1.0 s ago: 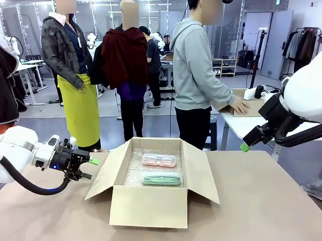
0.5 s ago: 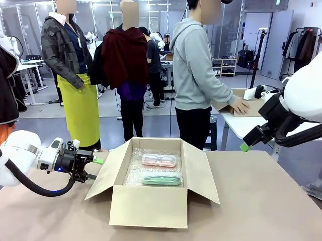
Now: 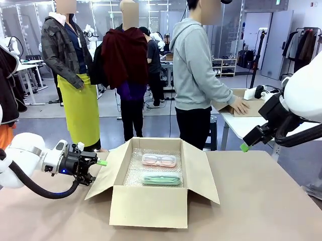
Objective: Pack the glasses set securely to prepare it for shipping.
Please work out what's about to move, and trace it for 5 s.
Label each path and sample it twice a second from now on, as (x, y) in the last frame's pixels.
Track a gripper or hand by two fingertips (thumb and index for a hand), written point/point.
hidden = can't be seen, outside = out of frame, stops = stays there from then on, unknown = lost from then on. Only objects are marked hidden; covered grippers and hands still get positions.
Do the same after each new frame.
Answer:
cardboard box with glasses cases: (152, 181) (151, 180) (150, 180) (149, 180) (131, 180) (101, 180) (72, 180) (53, 183) (46, 183) stops
empty cardboard box lined with bubble wrap: (242, 103) (242, 103) (242, 103) (242, 103) (242, 103) (242, 103) (242, 103) (240, 102) (238, 97) (234, 90) (231, 82)
pink glasses case: (159, 160) (159, 160) (159, 160) (159, 160) (144, 160) (120, 160) (94, 161) (73, 162) (65, 162) stops
green glasses case: (161, 179) (161, 179) (161, 179) (162, 179) (145, 179) (118, 179) (90, 180) (69, 181) (60, 180) stops
hand on the left: (246, 101)/(250, 107) (246, 101)/(250, 107) (246, 101)/(250, 107) (246, 101)/(250, 107) (245, 102)/(249, 108) (245, 102)/(249, 108) (245, 102)/(248, 109) (242, 100)/(244, 108) (235, 94)/(235, 102) (211, 96)/(211, 108) (187, 98)/(187, 113)
robot's left gripper: (108, 167)/(103, 182) (102, 164)/(100, 175) (100, 164)/(100, 166) (100, 165)/(100, 165) (97, 164)/(97, 165) (65, 160)/(65, 161) (18, 162)/(18, 162) outside outside outside outside

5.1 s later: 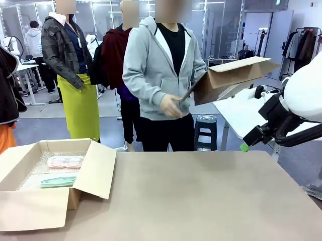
empty cardboard box lined with bubble wrap: (230, 80) (202, 107) (173, 134) (151, 166) (146, 181) stops
hand on the left: (182, 99)/(183, 114) (167, 107)/(165, 118) (152, 115)/(147, 121) (137, 129)/(128, 132) (133, 137)/(123, 142) (133, 138)/(124, 143) (141, 140)/(134, 146) (169, 139)/(165, 144) (205, 135)/(201, 139) (212, 139)/(207, 143) (216, 141)/(211, 144)
hand on the right: outside outside outside (177, 132)/(183, 134) (176, 139)/(182, 142) (184, 138)/(182, 144) (197, 133)/(196, 139) (207, 125)/(208, 129) (210, 118)/(211, 120) outside outside
robot's left gripper: outside outside outside outside (26, 92)/(22, 95) (29, 82)/(34, 79) (22, 99)/(28, 90) (34, 106)/(37, 99) stops

